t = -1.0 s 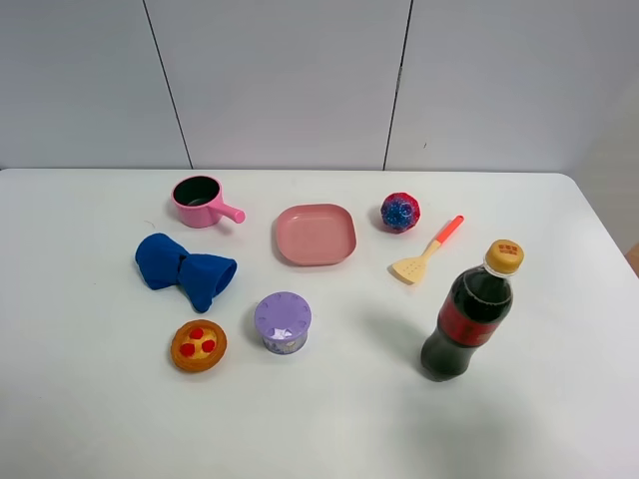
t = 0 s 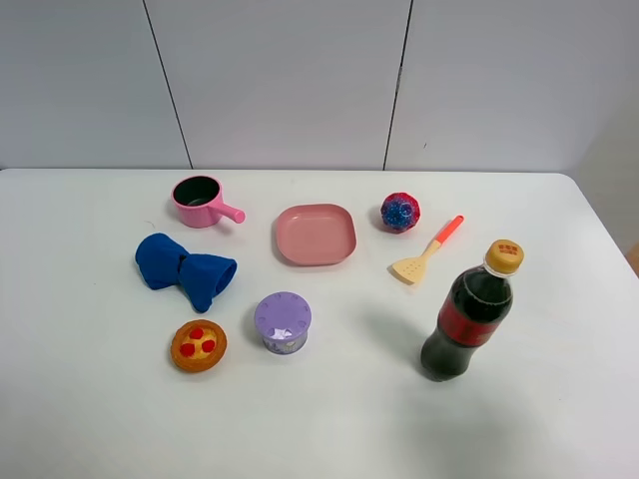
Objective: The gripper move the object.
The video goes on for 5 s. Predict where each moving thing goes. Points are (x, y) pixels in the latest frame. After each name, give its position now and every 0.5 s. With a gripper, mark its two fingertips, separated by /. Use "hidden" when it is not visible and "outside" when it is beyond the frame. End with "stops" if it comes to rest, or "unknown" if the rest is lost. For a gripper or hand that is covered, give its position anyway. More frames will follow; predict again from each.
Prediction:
toy fruit tart: (199, 345) (199, 345) (199, 345) (199, 345) (199, 345) (199, 345) (199, 345) (199, 345) (204, 344) (212, 341) (229, 290)
black robot gripper: outside outside (10, 279)/(8, 275) (94, 277)/(95, 270) (136, 306)/(139, 293) (175, 339)/(180, 319) (207, 366)/(214, 341) (216, 374)/(223, 351) (220, 370)/(220, 346) (223, 361)/(211, 335) (239, 300)/(226, 278)

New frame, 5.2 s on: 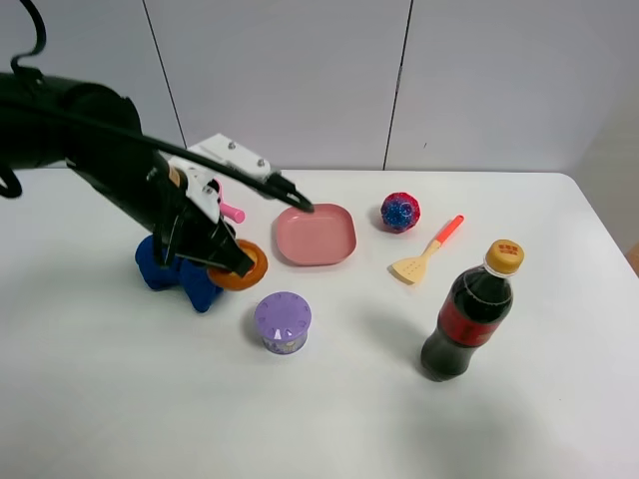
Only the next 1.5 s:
toy fruit tart: (238, 264) (277, 237) (328, 262) (394, 343)
black robot gripper: (248, 270)/(234, 249) (289, 213)/(270, 202) (327, 192)/(304, 192) (334, 213)/(312, 210)

